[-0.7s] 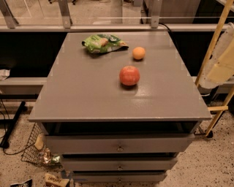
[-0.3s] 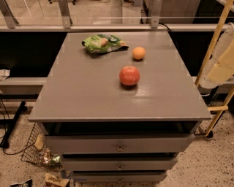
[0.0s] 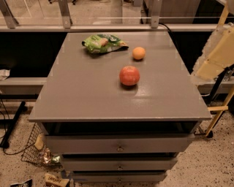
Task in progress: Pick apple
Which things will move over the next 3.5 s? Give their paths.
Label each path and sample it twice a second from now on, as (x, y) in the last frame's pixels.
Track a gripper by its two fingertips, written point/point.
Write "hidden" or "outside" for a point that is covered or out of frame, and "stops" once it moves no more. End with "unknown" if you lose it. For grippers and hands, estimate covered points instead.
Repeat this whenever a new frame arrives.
red apple: (129, 76) (129, 76) (129, 76) (129, 76) (129, 76) (129, 76) (125, 77) (126, 68)
robot gripper: (195, 83)/(195, 72) (158, 82)/(158, 69) (139, 85)/(140, 69) (128, 89)/(131, 70) (126, 91)/(129, 72) (124, 89)/(127, 73) (121, 85)/(124, 73) (122, 76)/(125, 65)

